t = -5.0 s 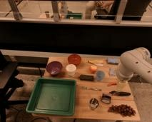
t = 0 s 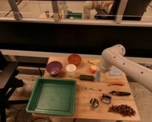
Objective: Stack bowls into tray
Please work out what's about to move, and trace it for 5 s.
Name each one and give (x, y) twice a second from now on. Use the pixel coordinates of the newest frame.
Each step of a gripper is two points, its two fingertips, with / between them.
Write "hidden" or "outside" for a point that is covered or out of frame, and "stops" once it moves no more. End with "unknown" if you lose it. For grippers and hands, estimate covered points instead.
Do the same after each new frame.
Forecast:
robot's right gripper: (101, 79)/(97, 64) (100, 78)/(96, 63) (99, 76)/(95, 62) (98, 74)/(94, 61) (96, 73)/(92, 59) (94, 71)/(90, 58) (91, 70)/(88, 57) (90, 69)/(86, 57) (87, 69)/(83, 57) (86, 70)/(82, 58) (85, 71)/(81, 60)

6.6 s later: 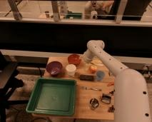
red bowl: (75, 60) (75, 60) (76, 60) (77, 59) (78, 59) (78, 59) (79, 59) (79, 60) (77, 60) (75, 61) (74, 62)
robot's right gripper: (85, 70)/(79, 59) (84, 70)/(77, 59) (83, 70)/(74, 60) (82, 70)/(74, 60) (82, 69)/(75, 61) (80, 67)/(79, 65) (82, 65)/(81, 64) (84, 64)/(84, 63) (83, 61)/(83, 60) (80, 61)/(79, 60) (78, 62)/(78, 61)

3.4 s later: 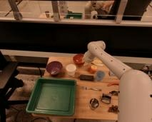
red bowl: (80, 59) (78, 60) (76, 61) (74, 62) (72, 63) (70, 63) (68, 64) (67, 65) (65, 66) (63, 67) (62, 67)
robot's right gripper: (83, 64)/(83, 63) (83, 61)/(83, 60) (81, 61)/(81, 60) (79, 62)/(79, 61) (76, 62)/(76, 62) (75, 63)/(74, 62) (73, 65)/(72, 64) (71, 67)/(70, 67) (68, 70)/(68, 69) (68, 72)/(67, 71) (67, 69)/(66, 69)

